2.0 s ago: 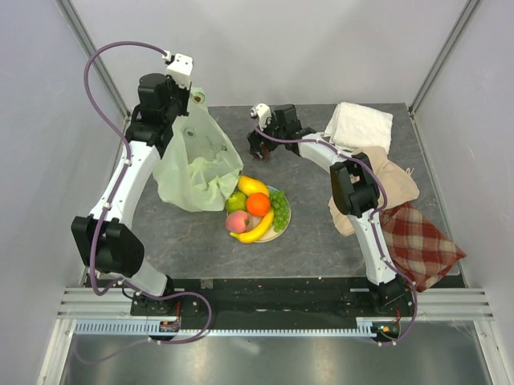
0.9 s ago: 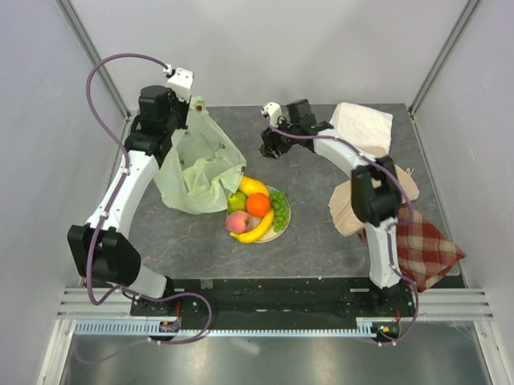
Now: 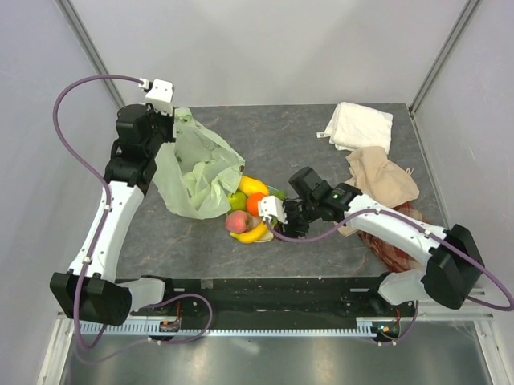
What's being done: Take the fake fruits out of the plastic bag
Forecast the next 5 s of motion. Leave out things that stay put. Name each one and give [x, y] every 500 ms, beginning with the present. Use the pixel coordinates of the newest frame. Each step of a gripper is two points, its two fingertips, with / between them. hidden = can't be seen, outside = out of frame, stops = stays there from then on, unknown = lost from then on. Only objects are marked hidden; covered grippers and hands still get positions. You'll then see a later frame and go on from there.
light green plastic bag: [196, 169] [197, 171] [197, 171] [197, 170] [197, 170] [195, 165] [189, 156] [183, 162] [189, 170] [202, 205] [193, 213]
dark red plum: [285, 226] [277, 229] [274, 230] [272, 229] hidden [271, 230] stops
large green apple: hidden [171, 166] hidden hidden hidden hidden [174, 160] [176, 169] [176, 172] [186, 196] hidden
robot's left gripper: [169, 115]/[169, 115] [168, 121]/[168, 121] [168, 122]/[168, 122] [173, 123]/[173, 123] [175, 124]/[175, 124] [165, 108]/[165, 108] [145, 96]/[145, 96] [140, 93]/[140, 93] [144, 108]/[144, 108] [158, 154]/[158, 154] [150, 188]/[150, 188]
robot's right gripper: [282, 239]/[279, 222] [275, 244]/[271, 228] [272, 243]/[268, 227] [270, 240]/[267, 223] [273, 243]/[267, 217] [277, 240]/[272, 213] [274, 199]/[280, 173] [266, 181]/[275, 158] [222, 140]/[230, 116] [184, 196]/[188, 179] [173, 220]/[180, 201]

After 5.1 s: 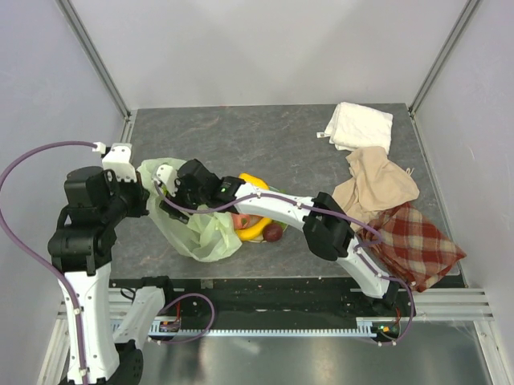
light green plastic bag: [191, 213] [193, 182] [230, 126] [292, 127] [318, 148] [321, 156] [316, 146] [313, 142] [312, 140] [299, 134] [284, 130]
large green apple: hidden hidden hidden hidden [317, 154] hidden [319, 153] [318, 148] [313, 143] [288, 143] [261, 146]
robot's left gripper: [148, 191]/[148, 191] [158, 165]/[158, 165] [176, 99]/[176, 99] [241, 111]/[241, 111] [254, 143]/[254, 143] [257, 151]/[257, 151] [253, 160]/[253, 160] [252, 159]/[252, 159] [252, 148]/[252, 148] [252, 115]/[252, 115] [237, 96]/[237, 96]
robot's right gripper: [171, 217]/[179, 197] [179, 182]/[189, 158] [245, 117]/[262, 98] [323, 101]/[348, 84] [310, 149]/[326, 132] [306, 162]/[317, 152] [306, 151]/[324, 139] [303, 157]/[323, 147] [303, 143]/[321, 134] [294, 136]/[306, 125] [257, 154]/[259, 145]

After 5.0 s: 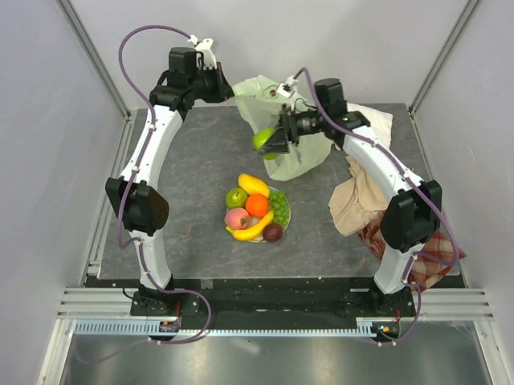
light green plastic bag: [287, 128] [256, 130] [225, 127] [212, 128] [204, 130] stops
dark red plum: [273, 232] [273, 232] [273, 232] [273, 232] [273, 233] [271, 235] [275, 246] [285, 270] [287, 281] stops
large green apple: [266, 144] [263, 167] [273, 190] [274, 203] [272, 213] [272, 215] [271, 216] [274, 225] [288, 256] stops
robot's left gripper: [236, 93]/[236, 93] [228, 87]/[228, 87] [177, 99]/[177, 99] [186, 126]/[197, 126] [186, 128]/[197, 128] [184, 128]/[196, 128] [185, 128]/[196, 128] [187, 129]/[197, 128] [188, 129]/[199, 129] [186, 129]/[202, 128] [184, 127]/[205, 126]
robot's right gripper: [261, 151]/[264, 143] [262, 141]/[268, 131] [266, 201]/[270, 180] [273, 229]/[272, 206] [270, 229]/[269, 207] [269, 229]/[268, 208] [267, 228]/[266, 205] [265, 224]/[265, 200] [270, 223]/[271, 199] [295, 241]/[292, 214] [293, 260]/[285, 235]

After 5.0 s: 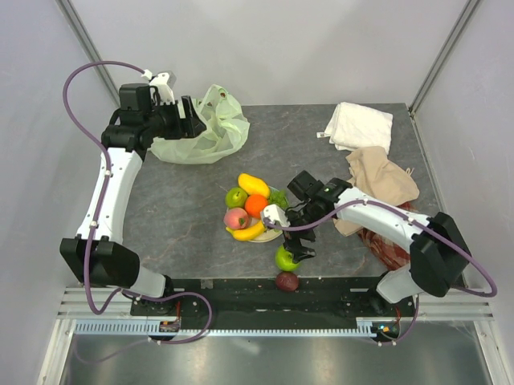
dark red plum: [287, 282] [287, 282] [287, 282] [287, 282] [287, 282] [287, 282] [287, 282] [287, 282] [284, 282] [282, 282] [282, 265]
large green apple: [288, 257] [288, 259] [282, 251] [272, 235] [270, 231] stops
robot's left gripper: [184, 127]/[205, 126] [181, 128]/[202, 127] [179, 127]/[201, 127] [180, 127]/[201, 127] [179, 129]/[200, 128] [180, 129]/[201, 128] [181, 129]/[201, 128] [181, 131]/[201, 131] [178, 125]/[200, 125] [173, 123]/[195, 123] [173, 123]/[195, 123]
robot's right gripper: [292, 262]/[285, 238] [291, 266]/[282, 242] [287, 262]/[280, 242] [274, 244]/[269, 223] [271, 242]/[266, 217] [272, 239]/[267, 213] [276, 235]/[273, 207] [298, 276]/[287, 248] [293, 293]/[278, 267] [290, 291]/[278, 266] [290, 287]/[283, 273]

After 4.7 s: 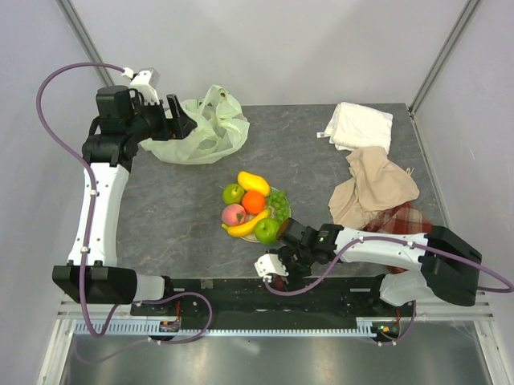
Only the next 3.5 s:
dark red plum: [282, 282] [282, 258] [280, 236] [274, 217] [271, 204] stops
robot's left gripper: [173, 123]/[195, 123] [173, 123]/[195, 123] [176, 123]/[198, 123] [176, 122]/[197, 121] [176, 122]/[198, 121] [176, 122]/[197, 121] [174, 121]/[198, 121] [148, 84]/[179, 91]
robot's right gripper: [292, 291]/[281, 268] [288, 281]/[282, 267] [285, 225]/[282, 210] [278, 209]/[276, 196] [277, 209]/[276, 196] [278, 214]/[275, 192] [293, 192]/[297, 166] [311, 164]/[332, 147]

